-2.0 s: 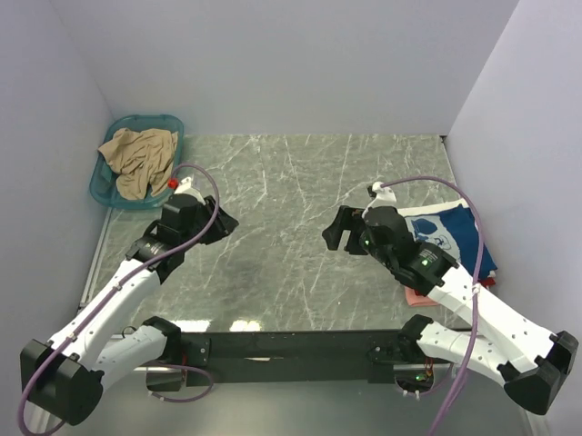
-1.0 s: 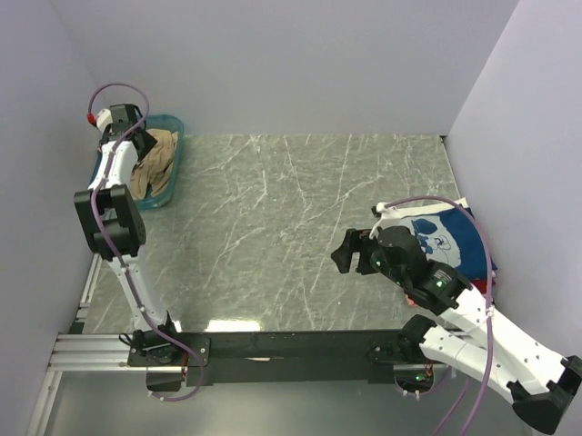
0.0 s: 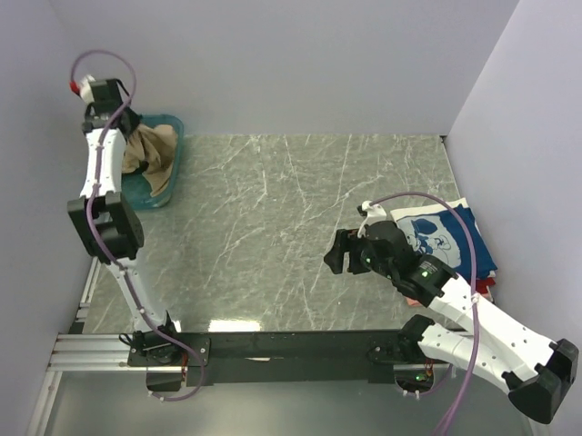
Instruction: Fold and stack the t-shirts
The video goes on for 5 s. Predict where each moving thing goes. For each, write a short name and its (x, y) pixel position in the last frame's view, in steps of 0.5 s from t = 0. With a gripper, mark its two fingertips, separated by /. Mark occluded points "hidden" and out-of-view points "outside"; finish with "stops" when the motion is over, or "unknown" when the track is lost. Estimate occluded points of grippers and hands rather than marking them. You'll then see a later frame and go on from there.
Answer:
tan t-shirt: (144, 154) (141, 113) (234, 174) (282, 249) (280, 247) (277, 247) (275, 248) (274, 248) (271, 245) (277, 232) (290, 203)
robot's left gripper: (133, 122)/(133, 122) (124, 27)/(124, 27) (194, 68)/(194, 68) (250, 190)/(250, 190) (239, 194)/(239, 194) (228, 197)/(228, 197) (224, 203)/(224, 203) (224, 203)/(224, 203) (217, 201)/(217, 201) (185, 169)/(185, 169) (189, 143)/(189, 143)
robot's right gripper: (324, 258)/(348, 254) (320, 255)/(343, 250) (319, 249)/(342, 244) (313, 266)/(332, 263) (277, 310)/(291, 302) (270, 310)/(282, 304) (278, 318)/(290, 311) (283, 316)/(291, 312) (312, 268)/(312, 268) (378, 205)/(378, 205) (427, 141)/(427, 141)

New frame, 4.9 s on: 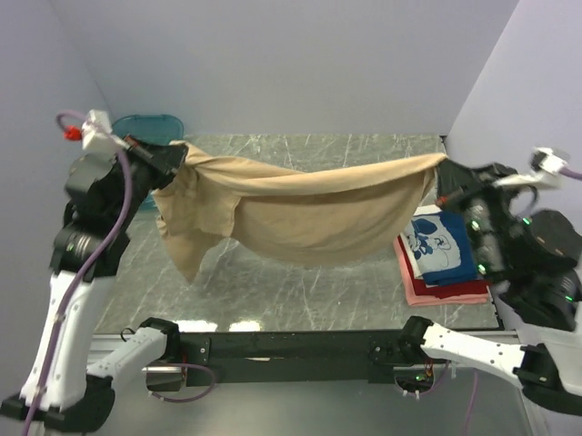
tan t-shirt: (289, 210) (295, 147) (266, 148) (269, 184) (270, 201) (270, 200) (269, 197) (270, 194) stops
robot's left gripper: (183, 149)/(183, 149) (198, 91)/(198, 91) (190, 144)/(196, 135) (188, 241)/(198, 223) (187, 262)/(193, 246) (194, 244)/(196, 238) (177, 202)/(177, 202) (178, 187)/(178, 186) (178, 211)/(188, 196) (193, 251)/(201, 238) (196, 249)/(202, 238)
robot's right gripper: (431, 154)/(431, 154) (387, 78)/(387, 78) (375, 154)/(375, 154) (365, 221)/(365, 221) (364, 218)/(364, 218) (363, 213)/(363, 213) (372, 202)/(372, 202) (377, 191)/(377, 191) (371, 191)/(371, 191) (372, 198)/(372, 198) (371, 201)/(371, 201)

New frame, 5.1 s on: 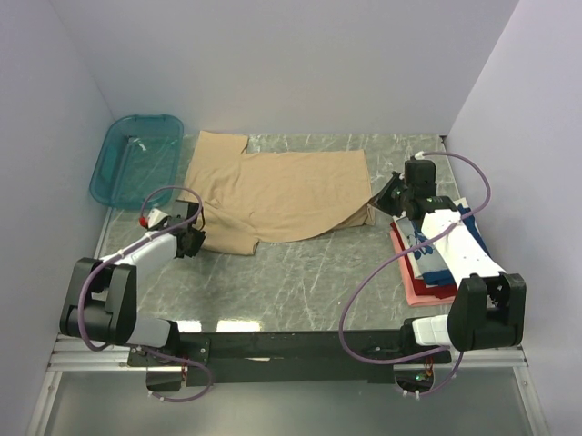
tan t-shirt: (270, 193) (268, 204) (267, 215) (268, 218) (268, 218) (268, 218) (269, 219) (272, 218) (274, 213) (274, 207) (274, 204)
robot's left gripper: (197, 245)/(199, 241) (176, 232)/(176, 232) (174, 264)/(174, 264) (174, 265)/(174, 265) (174, 264)/(174, 264) (175, 261)/(175, 261) (174, 263)/(174, 263) (180, 264)/(180, 264) (188, 242)/(188, 242) (190, 213)/(190, 213) (194, 206)/(194, 205)
robot's right gripper: (371, 201)/(371, 201) (373, 221)/(373, 221) (371, 255)/(371, 255) (368, 270)/(375, 275) (378, 281)/(384, 288) (377, 281)/(382, 287) (386, 274)/(386, 274) (395, 272)/(395, 272) (387, 249)/(387, 249) (375, 221)/(375, 221) (382, 215)/(382, 215)

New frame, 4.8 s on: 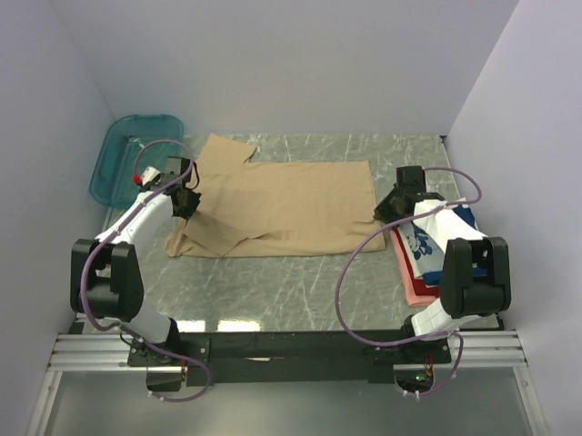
robot's left gripper: (193, 208)/(194, 208) (193, 205)/(193, 204) (192, 192)/(193, 192) (193, 194)/(195, 191) (184, 219)/(192, 203) (178, 248)/(183, 234) (170, 255)/(173, 242) (169, 253)/(173, 242) (170, 248)/(170, 248) (166, 248)/(166, 248) (161, 251)/(161, 251)
robot's right gripper: (376, 216)/(376, 216) (387, 217)/(387, 217) (384, 216)/(384, 216) (382, 214)/(382, 214) (376, 208)/(386, 217) (367, 240)/(376, 248) (368, 242)/(377, 251) (371, 244)/(380, 252) (377, 245)/(378, 246) stops

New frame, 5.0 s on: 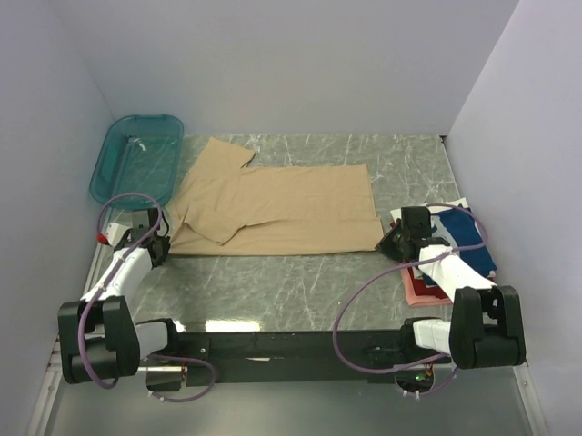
tan t-shirt: (272, 204) (271, 215) (270, 225) stops
robot's left gripper: (161, 251)/(161, 251) (157, 257)/(157, 257) (155, 273)/(155, 271) (155, 264)/(159, 250) (176, 245)/(181, 234) (180, 244)/(185, 235) (180, 247)/(186, 237) (180, 251)/(187, 239) (184, 247)/(187, 241) (187, 235)/(188, 235) (190, 234)/(190, 233)
robot's right gripper: (378, 248)/(378, 248) (381, 257)/(381, 257) (382, 268)/(382, 268) (355, 250)/(370, 258) (265, 239)/(278, 235) (231, 253)/(241, 246) (215, 266)/(225, 258) (217, 271)/(224, 264) (220, 266)/(220, 266) (220, 261)/(225, 258) (212, 268)/(222, 260)

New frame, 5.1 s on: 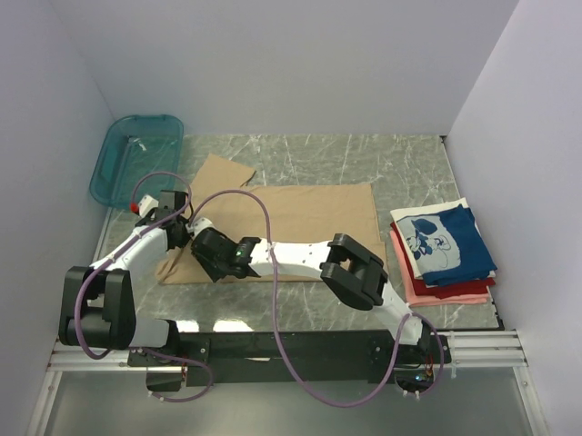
robot's left gripper: (190, 234)/(190, 233) (190, 234)/(191, 233) (191, 229)/(191, 229) (196, 218)/(196, 218) (199, 213)/(201, 210) (196, 203)/(206, 191) (180, 219)/(185, 211) (169, 242)/(172, 238) (167, 235)/(169, 232) (167, 231)/(169, 227) (182, 173)/(193, 162)
robot's right gripper: (211, 270)/(221, 262) (216, 268)/(224, 262) (222, 259)/(223, 258) (230, 239)/(230, 239) (245, 222)/(246, 222) (259, 214)/(273, 210) (271, 244)/(285, 241) (277, 259)/(290, 257) (287, 264)/(300, 262) (291, 264)/(304, 263) (299, 221)/(312, 222)

